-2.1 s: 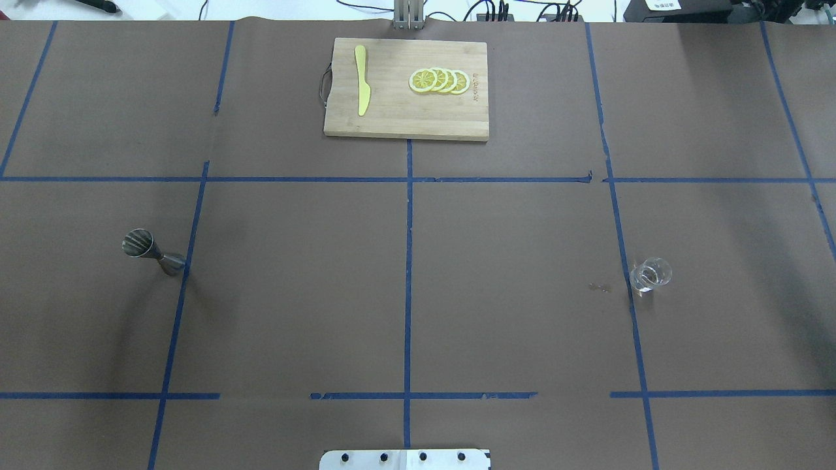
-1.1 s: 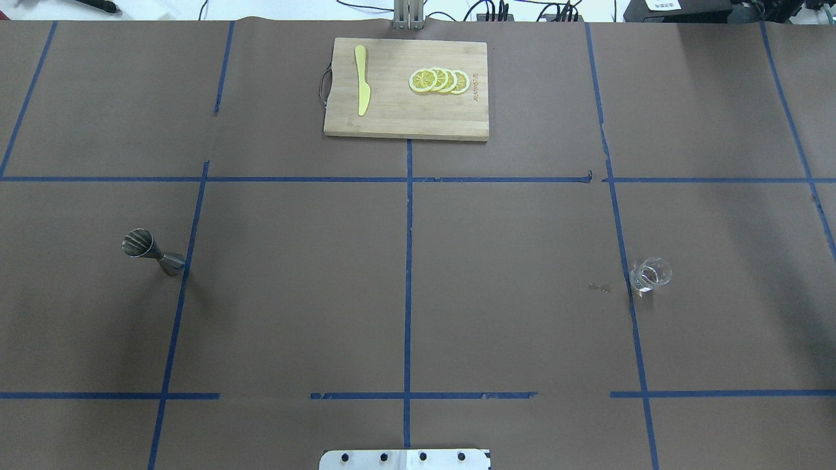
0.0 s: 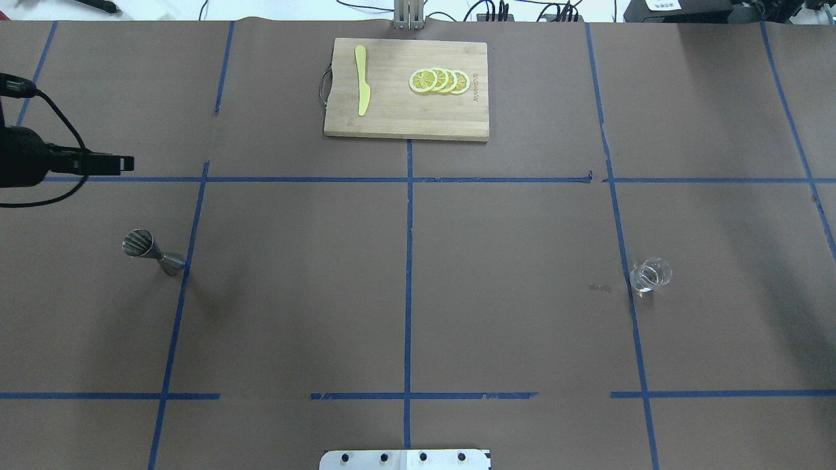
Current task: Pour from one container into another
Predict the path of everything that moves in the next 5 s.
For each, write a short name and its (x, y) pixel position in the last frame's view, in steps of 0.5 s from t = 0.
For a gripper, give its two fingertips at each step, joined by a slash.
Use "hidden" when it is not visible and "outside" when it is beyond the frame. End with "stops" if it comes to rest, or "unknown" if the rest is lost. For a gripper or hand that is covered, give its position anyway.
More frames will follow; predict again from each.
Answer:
robot's left gripper: (86, 155)/(131, 163) (110, 166)/(163, 174) (100, 225)/(152, 226) (101, 243)/(152, 241) (99, 240)/(151, 239) (103, 243)/(155, 242) (110, 244)/(161, 243) (115, 245)/(166, 244) (120, 244)/(169, 243) stops

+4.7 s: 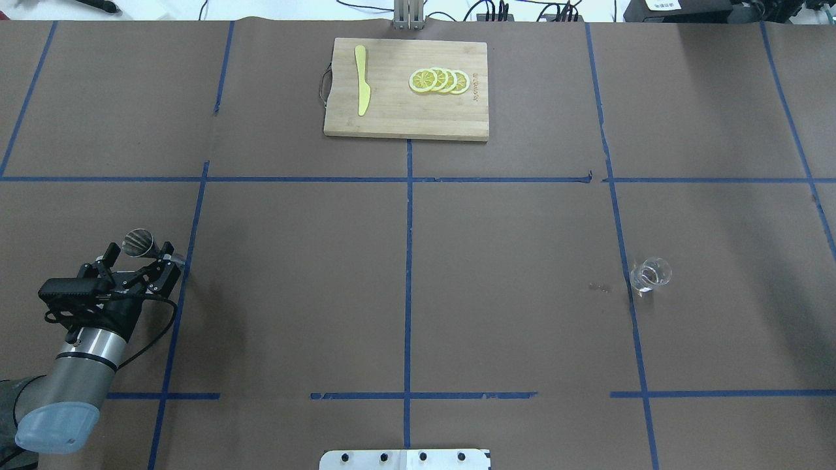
robot's left gripper: (120, 246)/(170, 245) (124, 246)/(174, 246) (129, 247)/(177, 247) (134, 250)/(179, 250) (139, 252)/(180, 252) (145, 251)/(176, 251) (153, 250)/(169, 250) (154, 250)/(167, 250) (156, 245)/(168, 246) (158, 241)/(170, 242) (157, 235)/(169, 236)
robot's right gripper: outside outside outside outside outside outside outside outside outside outside (758, 190)/(799, 181)

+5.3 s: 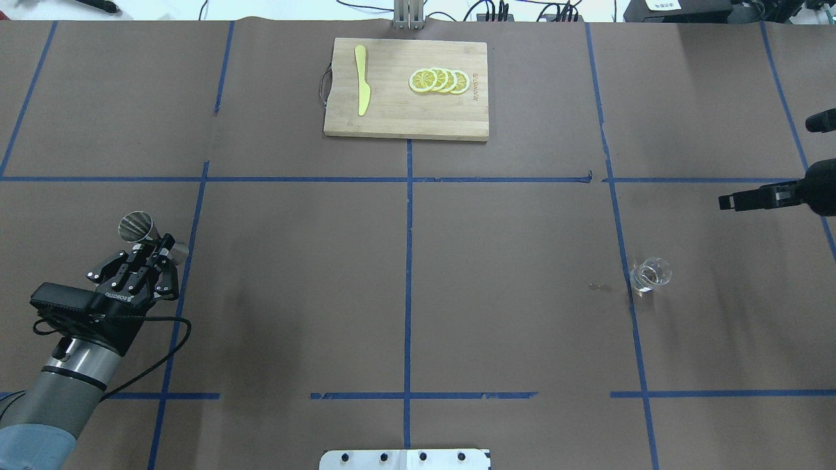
robot's right gripper: (720, 203)/(760, 196) (664, 228)/(711, 225) (653, 258)/(704, 253) (645, 281)/(697, 275) (635, 286)/(685, 280) (628, 288)/(677, 283) (622, 291)/(670, 286) (622, 286)/(670, 282) (625, 280)/(673, 277) (620, 280)/(667, 276) (616, 275)/(662, 272)

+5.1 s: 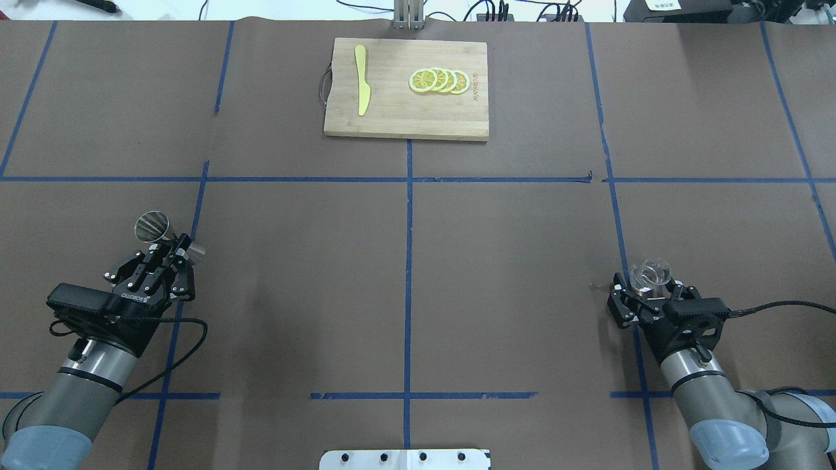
steel double-cone jigger: (169, 238) (169, 238) (169, 238) (169, 238) (181, 237) (195, 235) (236, 235) (282, 232) (338, 218) (379, 212) (393, 216)
small clear glass cup: (650, 275) (650, 275) (650, 275) (650, 272) (617, 254) (582, 236) (532, 222) (500, 214) (478, 212) (466, 216) (456, 211)
robot's left gripper: (177, 234)/(188, 236) (177, 233)/(188, 235) (176, 232)/(188, 235) (177, 233)/(188, 235) (176, 233)/(188, 235) (193, 231)/(205, 234) (244, 228)/(256, 231) (286, 228)/(298, 233) (343, 213)/(352, 220) (385, 212)/(394, 220) (400, 217)/(409, 225)
robot's right gripper: (616, 274)/(661, 272) (619, 272)/(660, 269) (621, 269)/(657, 267) (627, 264)/(653, 263) (617, 248)/(643, 246) (566, 228)/(593, 225) (508, 215)/(536, 211) (477, 206)/(506, 202) (454, 206)/(485, 201) (443, 213)/(475, 206) (435, 211)/(468, 202)

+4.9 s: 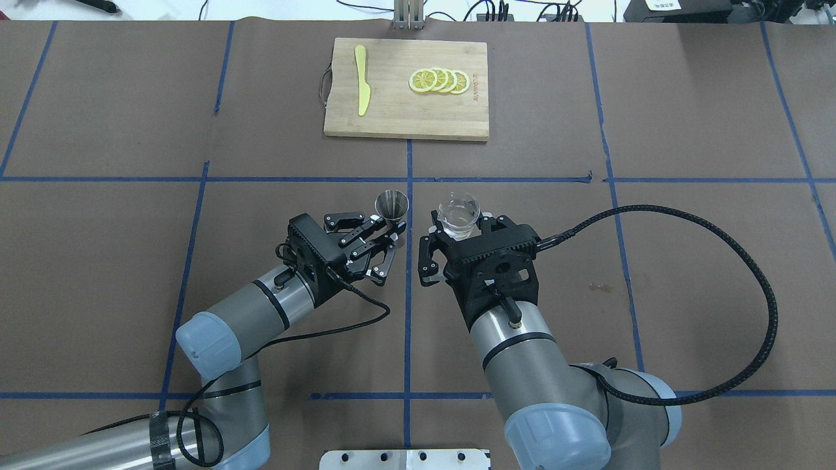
small clear glass cup: (457, 214) (452, 202) (448, 181) (444, 180) (444, 183) (444, 183) (446, 184) (449, 187) stops
robot's left gripper: (399, 216)/(407, 224) (402, 220)/(410, 229) (403, 223)/(411, 231) (410, 222)/(419, 230) (418, 220)/(426, 228) (426, 218)/(434, 226) (427, 218)/(435, 226) (427, 218)/(435, 226) (428, 220)/(437, 228) (433, 222)/(441, 230) (436, 223)/(445, 231)
robot's right gripper: (435, 212)/(468, 203) (433, 202)/(466, 192) (432, 184)/(465, 172) (430, 184)/(462, 171) (434, 188)/(464, 173) (434, 189)/(464, 173) (439, 191)/(467, 172) (443, 192)/(469, 171) (447, 191)/(472, 170) stops

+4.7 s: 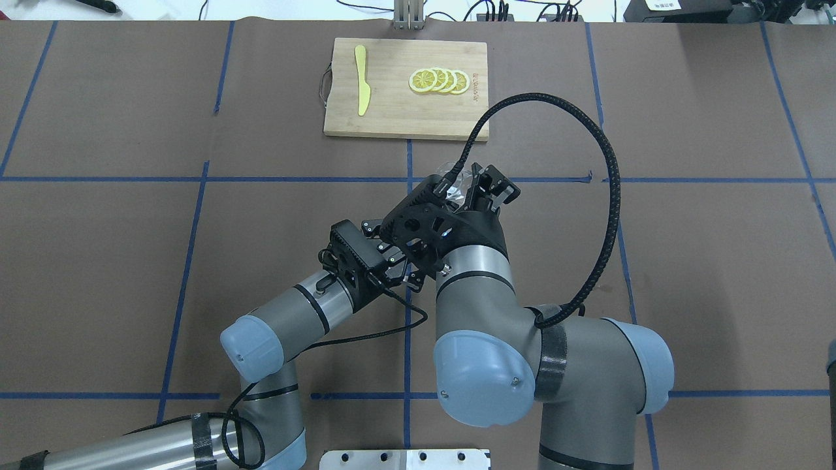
steel double-cone jigger: hidden hidden hidden (436, 218) (436, 217) (436, 217) (436, 217) hidden hidden hidden (372, 189)
small clear glass cup: (455, 189) (455, 185) (456, 180) (457, 175) (459, 172) (461, 170) (461, 169) (457, 165) (453, 161) (466, 156) (503, 148)
robot's left gripper: (435, 222)/(443, 231) (437, 223)/(446, 232) (438, 224)/(446, 232) (438, 224)/(446, 232) (438, 224)/(447, 232) (438, 223)/(447, 232) (438, 224)/(447, 232) (439, 224)/(447, 232) (439, 223)/(448, 232) (428, 211)/(437, 219) (380, 185)/(390, 193)
robot's right gripper: (452, 189)/(476, 167) (453, 188)/(476, 164) (457, 183)/(478, 159) (461, 179)/(480, 154) (465, 174)/(482, 148) (468, 171)/(484, 145) (469, 170)/(483, 143) (464, 171)/(481, 144) (447, 168)/(472, 144) (448, 160)/(480, 143) (485, 152)/(520, 143)

